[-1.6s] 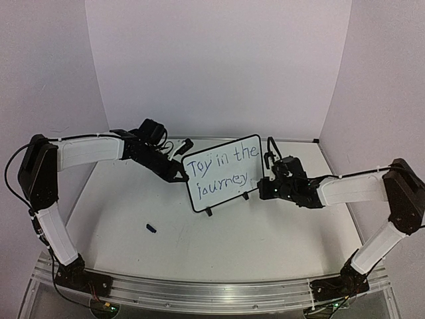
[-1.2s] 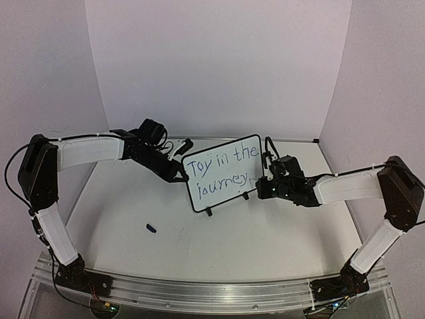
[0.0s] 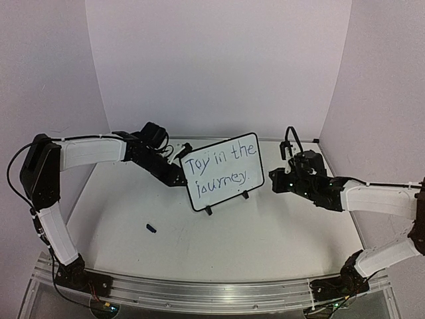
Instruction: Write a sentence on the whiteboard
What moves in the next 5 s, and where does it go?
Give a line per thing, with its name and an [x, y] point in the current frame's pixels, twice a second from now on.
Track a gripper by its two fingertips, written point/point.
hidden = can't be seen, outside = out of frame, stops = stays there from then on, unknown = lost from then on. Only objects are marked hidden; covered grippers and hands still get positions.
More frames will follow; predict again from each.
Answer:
white marker pen: [273, 175] [278, 173] [281, 174] [278, 180] [278, 185] [279, 188] [280, 189] stops
left gripper: [187, 184]/[184, 176] [176, 186]/[172, 179] [169, 194]/[164, 186] [170, 209]/[166, 201] [171, 216]/[166, 208] [169, 220]/[165, 212] [163, 229]/[158, 220] [157, 236]/[154, 226] [152, 239]/[152, 230] [151, 239]/[153, 231] [148, 229]/[151, 221]
right gripper: [268, 175]/[270, 172] [274, 173]/[276, 170] [277, 174]/[279, 171] [275, 181]/[277, 177] [275, 186]/[277, 182] [276, 190]/[278, 186] [276, 191]/[278, 187] [276, 191]/[278, 187] stops

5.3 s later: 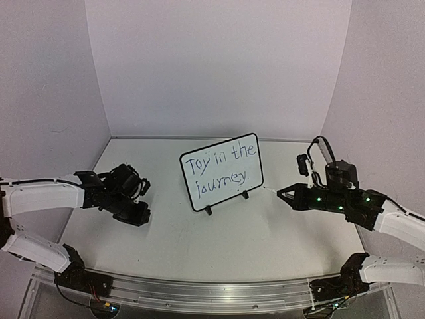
white marker pen: [280, 193] [258, 189] [241, 206] [229, 218] [227, 221] [227, 222] [226, 222] [225, 223] [223, 226] [220, 229] [218, 231]
blue marker cap: hidden [169, 202] [187, 219] [199, 233] [201, 234] [201, 234] [200, 234] [200, 234] [201, 237] stops
left gripper: [147, 222]/[150, 213] [167, 210]/[168, 205] [182, 226]/[184, 222] [193, 240]/[195, 236] [194, 241]/[196, 237] [194, 242]/[196, 237] [193, 241]/[195, 237] [193, 242]/[196, 238] [195, 244]/[197, 240] stops
right gripper: [276, 194]/[278, 191] [255, 191]/[256, 187] [241, 208]/[240, 204] [230, 221]/[227, 216] [228, 224]/[225, 219] [227, 225]/[225, 220] [227, 225]/[224, 221] [226, 226]/[224, 221] [222, 230]/[220, 225] [218, 233]/[215, 229] [215, 235]/[213, 230]

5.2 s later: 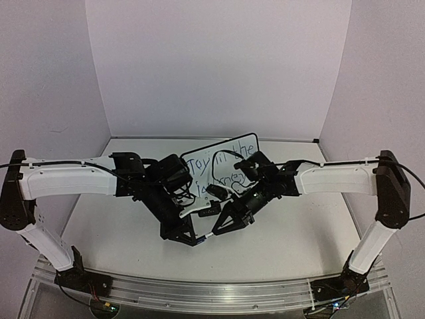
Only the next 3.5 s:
white marker pen: [217, 231] [217, 231] [254, 210] [294, 190] [292, 191] [288, 195] [283, 198] [282, 200]
blue marker cap: [200, 239] [200, 239] [240, 214] [284, 190] hidden hidden [280, 189] [280, 189]
left gripper: [194, 246]/[197, 243] [194, 246]/[197, 243] [185, 211]/[189, 205] [152, 171]/[153, 166] [131, 156]/[133, 151] [120, 156]/[121, 147] [108, 155]/[108, 144] [96, 155]/[97, 142]
right gripper: [214, 235]/[212, 231] [213, 235]/[211, 231] [249, 213]/[248, 209] [288, 193]/[289, 188] [293, 192]/[295, 185] [304, 186]/[305, 177] [315, 181]/[316, 169] [322, 190]/[323, 175]

